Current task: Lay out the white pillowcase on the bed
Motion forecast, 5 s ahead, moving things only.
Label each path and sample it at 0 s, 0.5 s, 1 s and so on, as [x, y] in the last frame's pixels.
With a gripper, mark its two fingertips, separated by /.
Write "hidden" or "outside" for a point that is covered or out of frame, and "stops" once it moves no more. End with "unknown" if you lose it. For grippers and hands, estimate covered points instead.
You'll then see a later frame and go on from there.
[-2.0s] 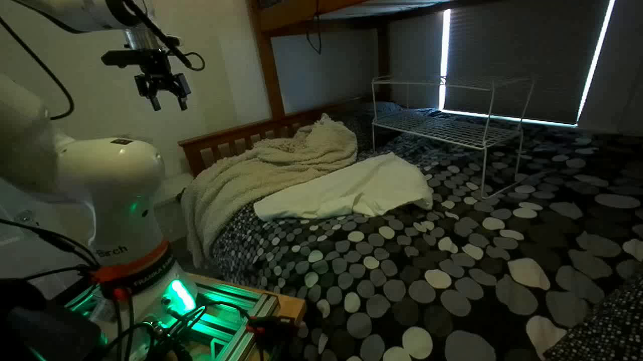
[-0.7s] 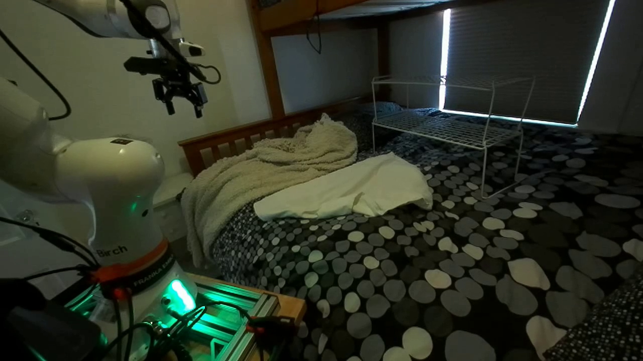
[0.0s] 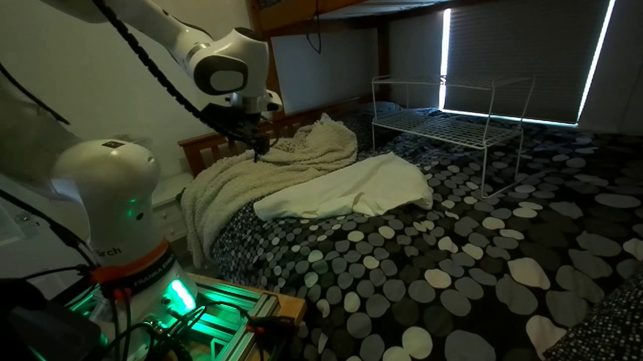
gripper: [256, 162]/[232, 150] [282, 192]/[260, 176] [285, 191]/[264, 175] [318, 195]/[299, 178] [326, 209]/[311, 191] [324, 224]/[312, 205] [334, 211]/[323, 191] [328, 198]/[317, 176] [325, 190]/[315, 168] [318, 204]/[308, 183] [328, 208]/[317, 188]

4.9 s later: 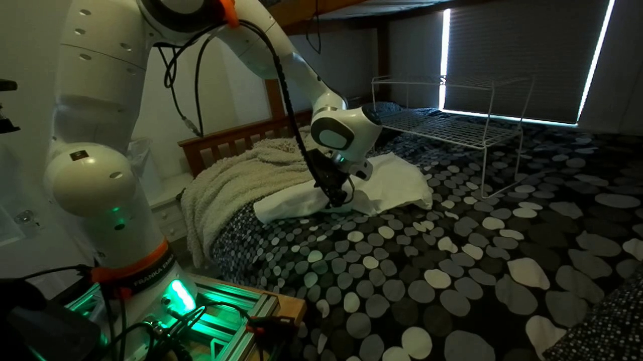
gripper: [327, 208]/[316, 189] [328, 204]/[321, 191] [324, 201]/[323, 199] [327, 195]/[326, 194] [324, 170]/[324, 169] [325, 170]/[324, 169] [318, 168]/[318, 168] [308, 174]/[308, 174] [321, 185]/[321, 184] [334, 181]/[330, 178] [342, 164]/[331, 156]

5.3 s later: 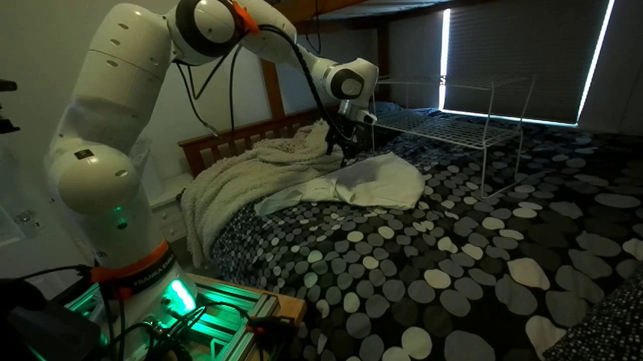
gripper: [342, 167]/[329, 156] [340, 176]/[324, 163] [333, 180]/[316, 167] [335, 192]/[318, 180] [339, 197]/[321, 186] [336, 194]/[319, 183] [330, 195]/[319, 188] [329, 194]/[320, 188] [330, 193]/[324, 189] [332, 192]/[328, 189] [331, 191]/[330, 190]

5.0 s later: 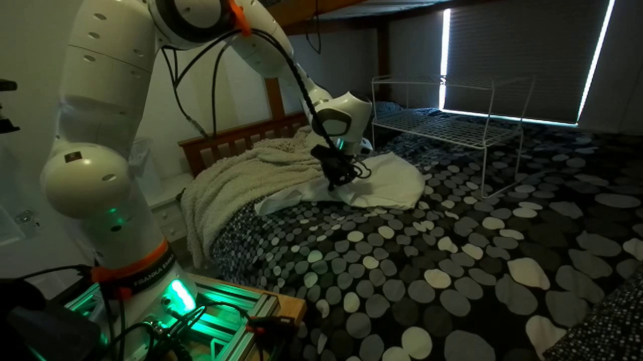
white pillowcase: [352, 187] [351, 187] [350, 188] [348, 189] [345, 191] [342, 194] [339, 198] [335, 203] stops
gripper: [331, 191]/[330, 190] [323, 193]/[323, 192] [325, 205]/[324, 204] [305, 216]/[305, 215] [283, 216]/[282, 215] [254, 211]/[254, 210] [245, 214]/[244, 213] [251, 223]/[248, 222] [303, 220]/[290, 214] [338, 192]/[320, 185] [357, 169]/[342, 158]

